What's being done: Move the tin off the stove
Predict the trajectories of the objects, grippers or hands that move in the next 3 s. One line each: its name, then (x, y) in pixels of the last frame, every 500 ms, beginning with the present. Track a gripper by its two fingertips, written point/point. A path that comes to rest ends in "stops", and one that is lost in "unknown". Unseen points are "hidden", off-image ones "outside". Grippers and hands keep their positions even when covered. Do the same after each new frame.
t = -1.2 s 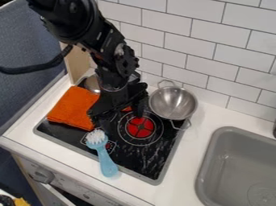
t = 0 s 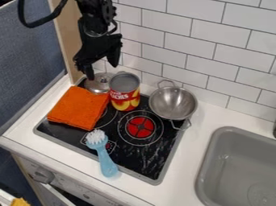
red peaches tin: (125, 92) (125, 92) (125, 95) (126, 104) (133, 127) (139, 154) (141, 164)
black robot gripper: (91, 80)/(115, 67) (97, 80)/(119, 68) (103, 85)/(125, 74) (107, 98)/(132, 89) (112, 119)/(142, 112) (116, 145)/(151, 138) (121, 157)/(156, 149)

